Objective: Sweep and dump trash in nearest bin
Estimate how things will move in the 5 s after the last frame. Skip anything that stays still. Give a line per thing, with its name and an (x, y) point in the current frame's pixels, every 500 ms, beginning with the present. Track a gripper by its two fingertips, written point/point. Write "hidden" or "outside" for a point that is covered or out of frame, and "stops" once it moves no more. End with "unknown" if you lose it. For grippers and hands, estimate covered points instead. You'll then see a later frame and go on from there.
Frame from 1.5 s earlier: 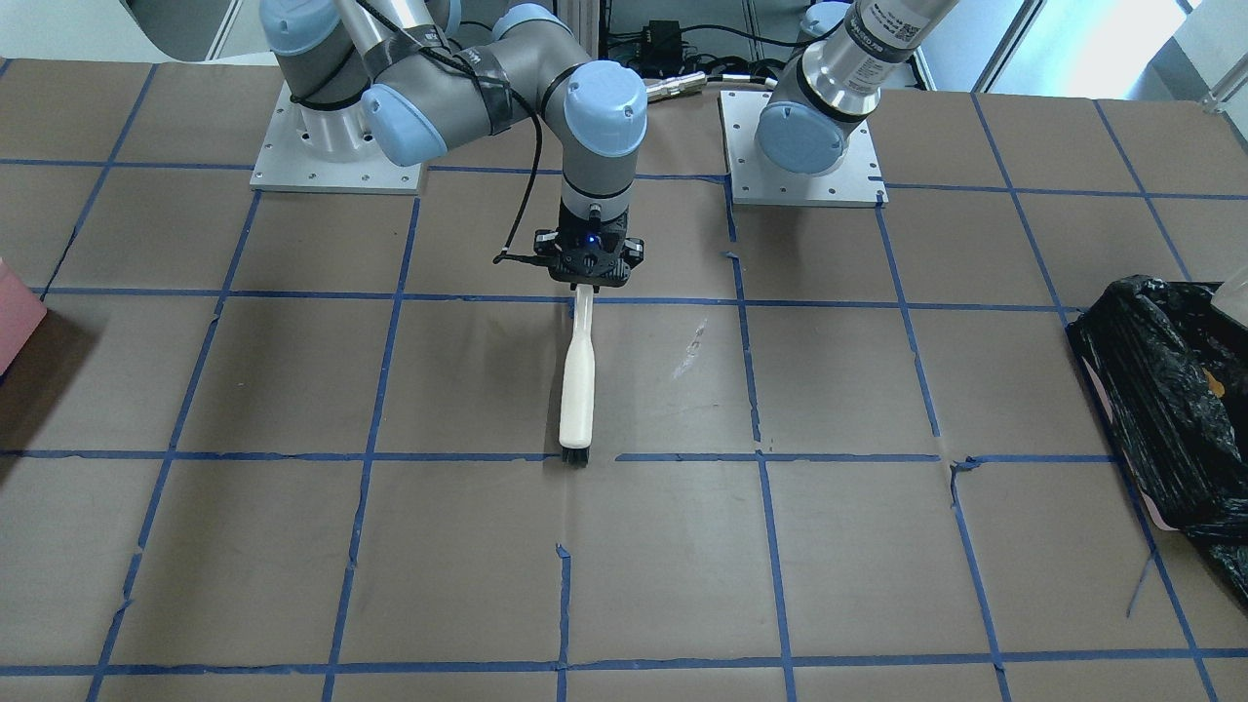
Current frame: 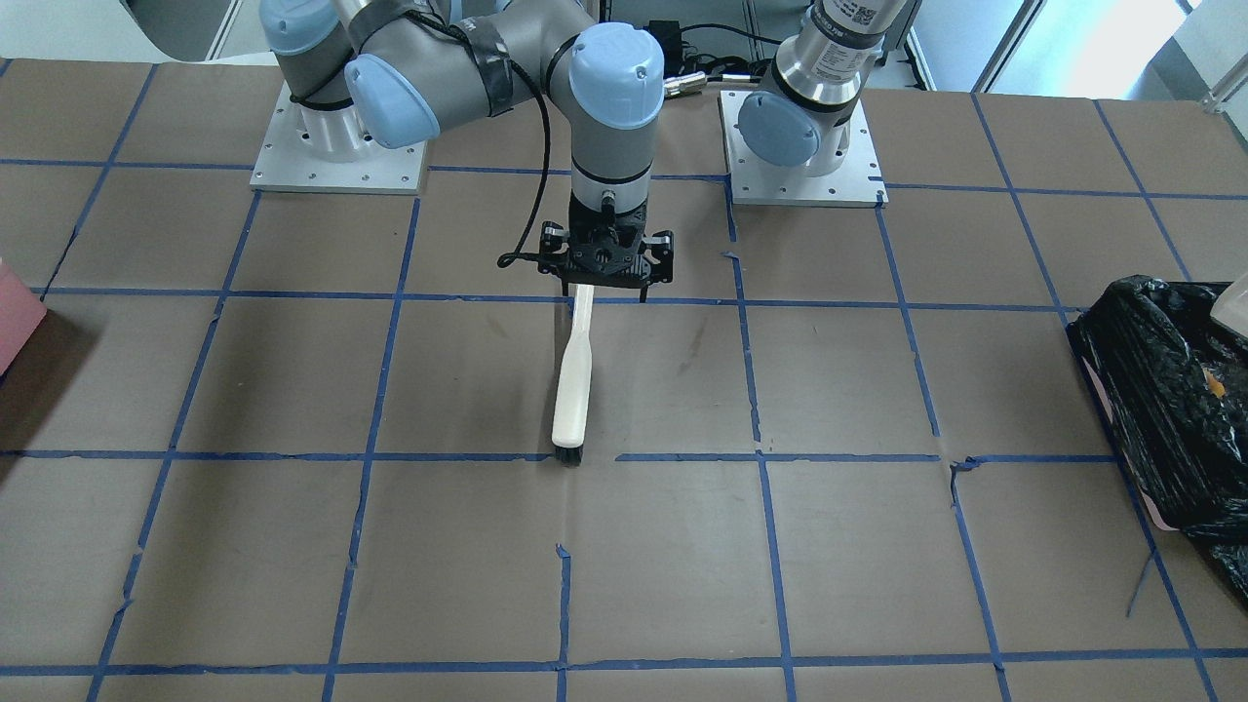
white dustpan: (1240, 306) (1189, 389) (1139, 471) (1054, 538) (860, 554) (702, 570) (624, 583) (573, 594) (568, 603) (563, 612) (560, 618)
robot's left gripper: outside outside outside (1182, 387)/(1144, 369) (977, 417)/(945, 400) (772, 429)/(745, 414) (673, 440)/(645, 429) (617, 457)/(589, 453) (596, 468)/(568, 465) stops
robot's right gripper: (640, 302)/(568, 295) (603, 309)/(522, 300) (529, 303)/(441, 295) (443, 283)/(350, 277) (362, 262)/(265, 253) (310, 255)/(211, 245) stops

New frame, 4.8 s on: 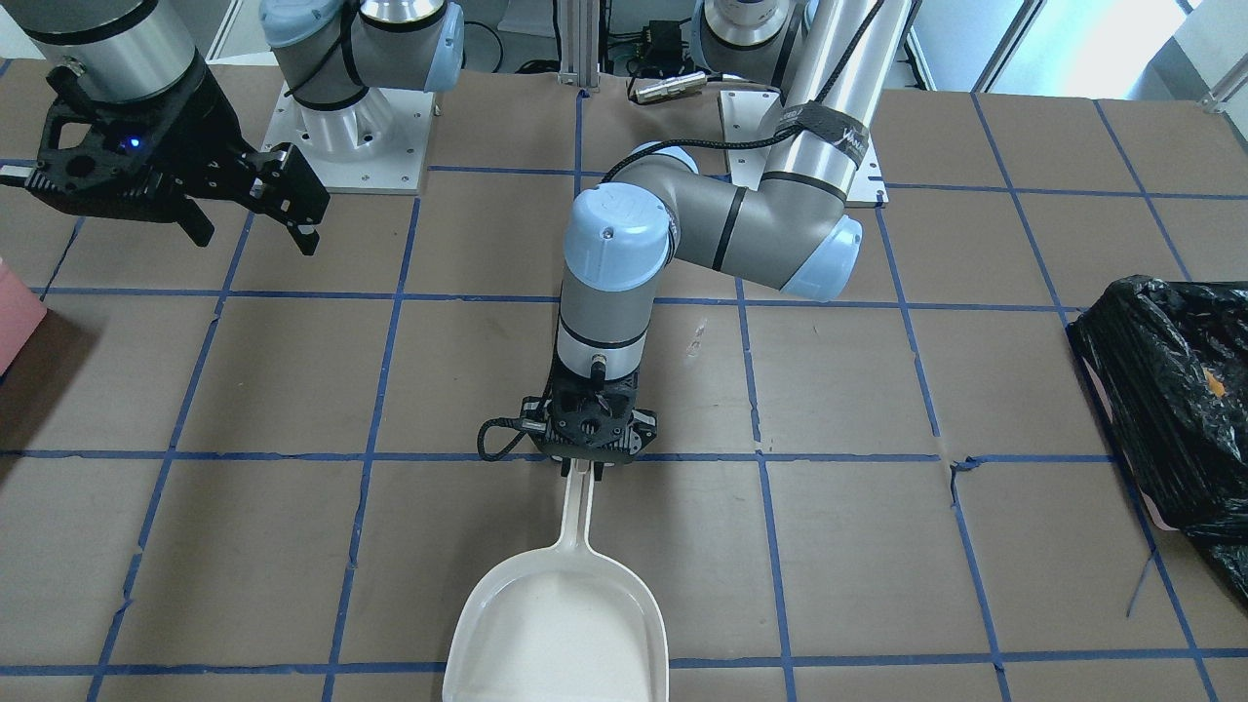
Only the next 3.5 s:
robot's left gripper: (591, 472)/(564, 469) (601, 471)/(554, 465) (671, 454)/(590, 449) (833, 383)/(745, 381) (900, 270)/(805, 262) (842, 251)/(753, 238) (845, 251)/(756, 239) (850, 242)/(761, 230)
robot's right gripper: (307, 249)/(209, 239) (307, 249)/(209, 240) (309, 247)/(210, 238) (325, 246)/(226, 238) (342, 245)/(242, 239) (345, 245)/(245, 239) (343, 246)/(242, 240) (340, 252)/(236, 247)

